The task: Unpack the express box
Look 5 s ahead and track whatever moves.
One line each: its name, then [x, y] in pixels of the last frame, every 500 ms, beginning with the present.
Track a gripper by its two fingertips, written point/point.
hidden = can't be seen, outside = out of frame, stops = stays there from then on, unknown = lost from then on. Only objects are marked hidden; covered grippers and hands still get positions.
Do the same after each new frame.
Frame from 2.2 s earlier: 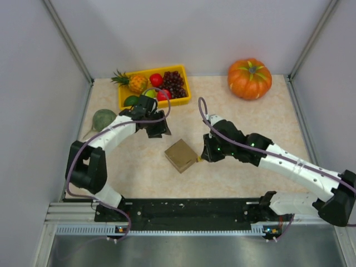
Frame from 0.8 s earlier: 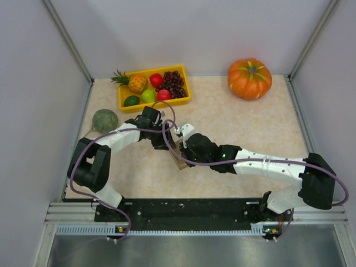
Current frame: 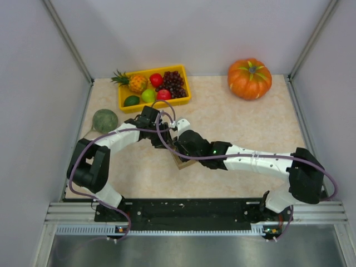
yellow utility knife: hidden hidden hidden hidden [183, 156] [183, 156] hidden hidden hidden [184, 161] [187, 165]
robot's right gripper: [176, 151]/[178, 150] [177, 151]/[179, 150] [177, 151]/[178, 151] [177, 152]/[179, 151] [180, 156]/[181, 155] [180, 153]/[181, 153] [177, 153]/[178, 153] [176, 154]/[177, 154] [177, 158]/[178, 157] [180, 163]/[182, 162] [183, 167]/[185, 166]

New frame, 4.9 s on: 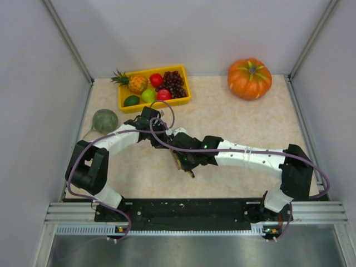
yellow utility knife: [186, 166] [191, 156] [201, 154] [195, 161] [192, 160] [189, 159] [188, 143] [184, 130] [180, 127] [180, 129] [190, 131]
robot's left gripper: [169, 147]/[172, 146] [163, 145]/[173, 143] [167, 129]/[178, 131] [180, 136]/[177, 143] [179, 150]/[177, 153] [177, 155]/[177, 156] [179, 146]/[179, 146] [176, 131]/[176, 131] [175, 129]/[175, 129] [175, 130]/[175, 130] [173, 131]/[178, 132]
robot's right gripper: [183, 167]/[185, 166] [188, 154]/[189, 154] [197, 150]/[199, 149] [192, 158]/[192, 157] [186, 158]/[186, 157] [184, 157]/[184, 155] [184, 155]/[189, 144] [184, 130]/[188, 123] [179, 122]/[180, 120] [180, 126]/[181, 126] [193, 127]/[193, 127]

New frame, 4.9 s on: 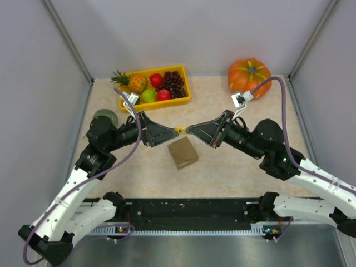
yellow utility knife: [187, 130] [202, 132] hidden hidden hidden hidden hidden hidden hidden hidden hidden
robot's left gripper: [174, 130]/[178, 132] [161, 143]/[173, 137] [162, 150]/[171, 147] [164, 148]/[171, 145] [165, 148]/[171, 146] [166, 148]/[171, 146] [166, 148]/[171, 146] [166, 148]/[171, 146] [167, 148]/[172, 146] stops
robot's right gripper: [189, 127]/[189, 127] [191, 140]/[191, 140] [181, 154]/[182, 153] [177, 154]/[178, 154] [175, 152]/[176, 151] [174, 148]/[175, 148] [174, 149]/[175, 148] [175, 150]/[176, 150] [176, 153]/[177, 153] [179, 159]/[180, 158] [182, 160]/[183, 160]

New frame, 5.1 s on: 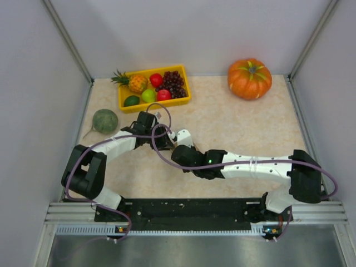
brown cardboard box: [186, 153] [186, 153] [186, 152] [185, 153] [188, 149] [192, 141] [193, 147] [192, 152] [188, 152] [184, 154] [183, 154]
robot's left gripper: [170, 148]/[174, 147] [170, 148]/[174, 146] [170, 148]/[174, 146] [165, 136]/[175, 133] [180, 122]/[188, 119] [193, 127]/[200, 126] [184, 142]/[190, 141] [181, 148]/[184, 147] [177, 149]/[180, 147] [173, 152]/[175, 150] [171, 153]/[172, 151]
robot's right gripper: [183, 161]/[184, 160] [183, 161]/[184, 161] [187, 153]/[188, 153] [181, 169]/[181, 169] [196, 161]/[197, 161] [209, 148]/[210, 148] [209, 141]/[210, 141] [206, 143]/[207, 143] [205, 143]/[206, 143] [203, 144]/[203, 144] [200, 142]/[200, 142]

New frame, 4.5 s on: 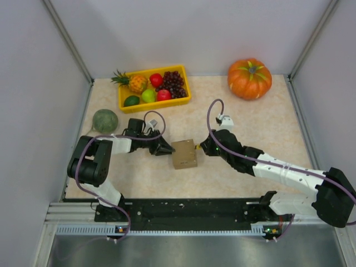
brown cardboard box: [184, 154] [182, 154] [179, 152] [176, 152] [176, 152] [178, 150] [183, 147] [189, 145] stops
yellow utility knife: [204, 147] [202, 145] [196, 144] [193, 143] [181, 158] hidden hidden hidden [216, 152] [222, 148] [219, 145]
robot's left gripper: [173, 152]/[175, 150] [171, 153]/[172, 151] [167, 154]/[168, 153] [163, 158]/[164, 157] [154, 135]/[160, 131] [156, 130]/[162, 125] [160, 128]/[167, 123] [174, 130]/[182, 126] [181, 129]/[192, 135] [185, 125]/[192, 140] [190, 132]/[194, 148]
robot's right gripper: [202, 144]/[203, 144] [199, 142]/[200, 142] [193, 140]/[193, 140] [192, 139]/[192, 139] [176, 159]/[177, 159] [174, 163]/[174, 163] [186, 159]/[187, 158] [201, 152]/[202, 152] [213, 150]/[214, 150] [221, 146]/[222, 146] [218, 142]/[219, 143]

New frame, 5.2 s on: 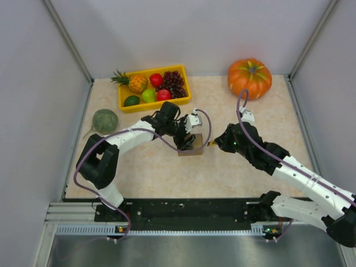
yellow utility knife: [217, 142] [215, 138] [213, 136] [212, 137] [212, 137] [213, 139] [213, 139] [211, 137] [211, 135] [212, 127] [212, 129]
robot's right gripper: [218, 140]/[218, 140] [215, 134]/[215, 134] [213, 133]/[213, 133] [212, 134]/[212, 134] [211, 135]/[212, 135] [212, 138]/[213, 138] [211, 137]/[212, 137] [210, 134]/[211, 134] [210, 131]/[211, 131] [211, 124]/[212, 124] [209, 127]/[210, 127]

